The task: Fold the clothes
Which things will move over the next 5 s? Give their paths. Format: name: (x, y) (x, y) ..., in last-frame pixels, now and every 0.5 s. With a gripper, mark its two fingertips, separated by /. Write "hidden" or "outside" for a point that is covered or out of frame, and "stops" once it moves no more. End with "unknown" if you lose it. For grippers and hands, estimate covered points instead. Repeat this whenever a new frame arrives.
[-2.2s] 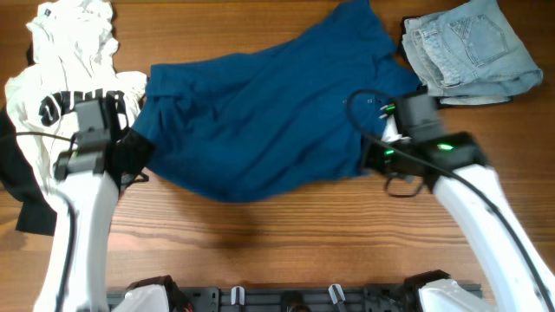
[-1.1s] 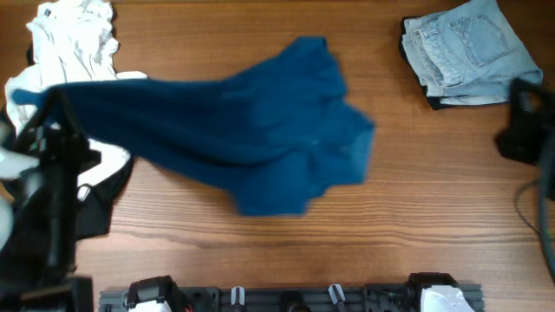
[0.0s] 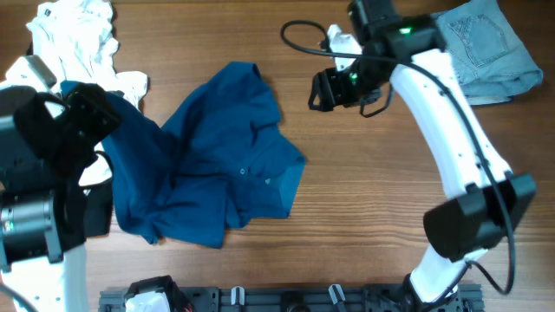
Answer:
blue polo shirt: (201, 163) (208, 165) (208, 165) (208, 165) (208, 165) (221, 157) (252, 137) (283, 117) (285, 114) (280, 117) (278, 117)
robot's left gripper: (99, 89)/(99, 89) (121, 92)/(121, 91) (123, 92)/(123, 92) (123, 95)/(124, 94) (124, 96)/(124, 96) (124, 97)/(124, 97) (125, 97)/(125, 97) (179, 101)/(179, 101) (178, 112)/(178, 112) (147, 114)/(147, 114) (136, 113)/(136, 113)
robot's right gripper: (309, 107)/(337, 102) (299, 128)/(332, 120) (298, 141)/(330, 133) (290, 150)/(322, 141) (283, 155)/(312, 145) (292, 154)/(296, 153) (329, 114)/(329, 114) (355, 66)/(377, 66) (356, 103)/(386, 105) (338, 156)/(365, 160) (333, 161)/(357, 164)

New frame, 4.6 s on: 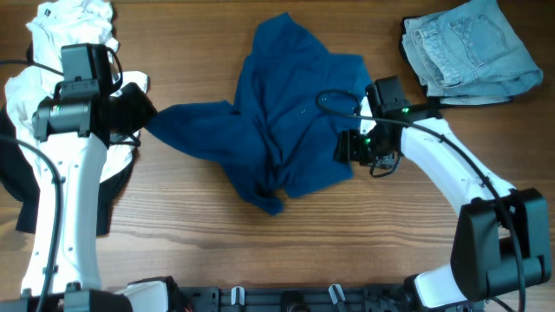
blue polo shirt: (279, 117) (278, 117) (277, 117) (277, 118) (268, 117) (251, 113) (306, 133) (283, 170) (265, 134) (276, 100) (280, 160)
robot's left gripper: (141, 113)/(141, 113) (136, 113)/(136, 113) (136, 113)/(136, 113) (136, 113)/(136, 113) (128, 103)/(128, 103) (88, 85)/(88, 85) (41, 73)/(41, 73) (2, 110)/(2, 110) (67, 43)/(67, 43) (84, 19)/(84, 19) outside
robot's right gripper: (335, 156)/(362, 160) (333, 159)/(356, 162) (320, 166)/(339, 168) (330, 169)/(330, 169) (367, 125)/(367, 125) (466, 84)/(467, 84) outside outside (509, 20)/(509, 20) outside outside

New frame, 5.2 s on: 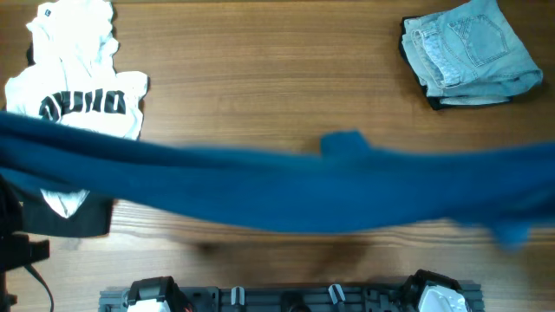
blue polo shirt: (282, 184) (277, 206) (265, 132) (274, 124) (275, 132) (274, 140) (274, 149) stops
robot's left gripper: outside outside (97, 15)/(97, 15) (136, 11)/(136, 11) (142, 19)/(142, 19) (133, 38)/(133, 38) (126, 66)/(126, 65) (134, 91)/(135, 91) (130, 105)/(147, 98) (116, 103)/(156, 87) (71, 84)/(122, 62)
robot's right gripper: outside outside outside outside (369, 11)/(369, 11) (384, 41)/(384, 41) (388, 79)/(388, 79) (386, 105)/(386, 105) (386, 103)/(386, 103) (383, 83)/(393, 85) (409, 64)/(463, 71)

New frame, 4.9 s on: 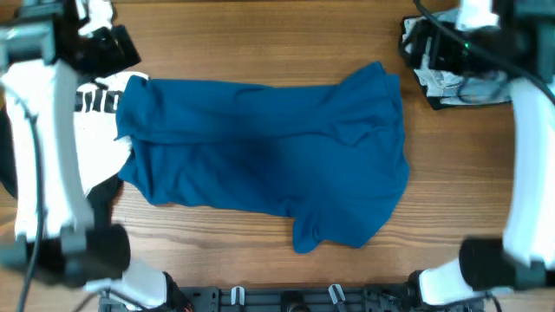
robot's left gripper: (79, 76)/(128, 56) (96, 131)/(139, 102) (138, 189)/(167, 160) (115, 194)/(129, 158) (129, 197)/(139, 169) (130, 190)/(133, 180) (129, 179)/(130, 176) (136, 180)/(136, 180) (122, 167)/(122, 167) (115, 180)/(115, 180) (118, 183)/(118, 182)
robot's right gripper: (404, 55)/(456, 62) (402, 91)/(454, 98) (394, 98)/(444, 107) (389, 98)/(436, 107) (388, 98)/(436, 107) (388, 98)/(436, 107) (388, 98)/(435, 107) (388, 96)/(435, 104) (385, 100)/(428, 111) (343, 142)/(391, 151) (331, 217)/(372, 228)

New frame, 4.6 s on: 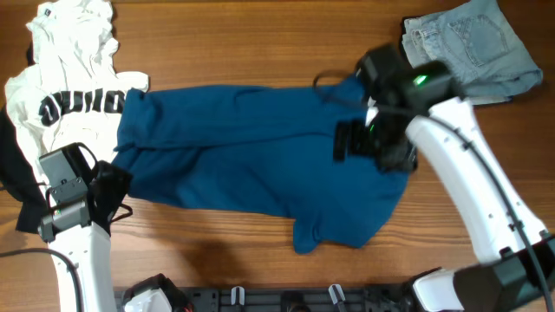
robot's right gripper: (334, 166)/(382, 175) (332, 224)/(370, 237) (330, 228)/(354, 239) (336, 243)/(364, 256) (339, 238)/(356, 246) (350, 246)/(350, 246) (336, 206)/(337, 206) (325, 186)/(350, 193) (335, 219)/(360, 225) (321, 214)/(348, 220) (323, 223)/(342, 229)

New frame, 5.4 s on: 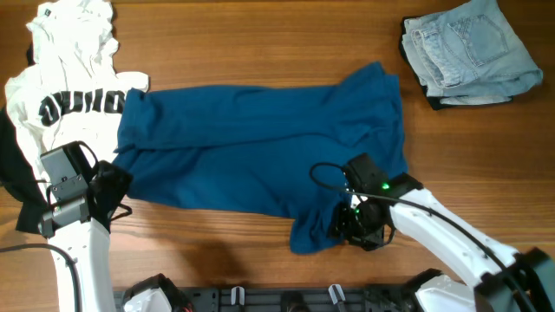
blue polo shirt: (274, 153) (274, 153) (274, 153) (274, 154) (271, 156) (270, 154) (269, 151) (273, 142) stops
robot's left gripper: (116, 182)/(116, 182) (116, 182)/(116, 181) (116, 181)/(116, 181) (116, 181)/(116, 181) (111, 181)/(111, 181) (108, 182)/(108, 182) (110, 179)/(110, 179) (108, 149)/(108, 149) (116, 148)/(116, 147) (105, 157)/(124, 133) (109, 171)/(137, 142)
robot's right gripper: (328, 234)/(348, 241) (332, 236)/(346, 240) (331, 233)/(345, 238) (336, 234)/(336, 234) (366, 216)/(366, 217) (391, 186)/(391, 186) (397, 162)/(397, 162) (371, 110)/(372, 110) (375, 87)/(375, 88) (359, 92)/(387, 99) (362, 75)/(406, 78)

